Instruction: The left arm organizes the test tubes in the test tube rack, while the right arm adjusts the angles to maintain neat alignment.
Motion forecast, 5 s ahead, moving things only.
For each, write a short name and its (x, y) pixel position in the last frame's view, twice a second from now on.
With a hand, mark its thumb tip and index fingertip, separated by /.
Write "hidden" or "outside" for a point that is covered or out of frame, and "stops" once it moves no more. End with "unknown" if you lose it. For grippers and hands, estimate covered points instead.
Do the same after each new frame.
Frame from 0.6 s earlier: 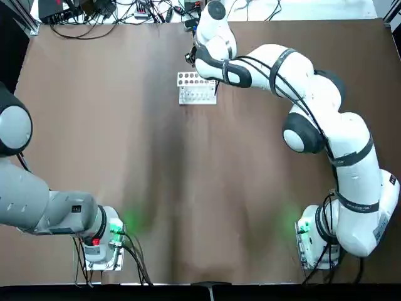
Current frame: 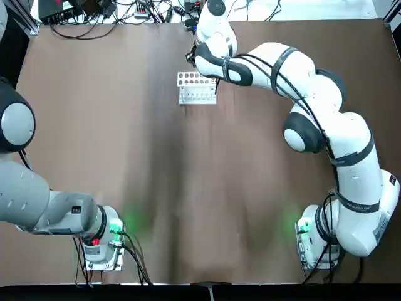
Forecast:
right black robot hand: (206, 67)/(200, 65) (206, 66)/(201, 64) (206, 64)/(201, 62) (207, 63)/(202, 61) (205, 64)/(200, 62) (204, 68)/(199, 66) (205, 68)/(199, 66) (207, 68)/(201, 66) (208, 66)/(201, 64) (224, 42)/(217, 44) (259, 7)/(252, 17)

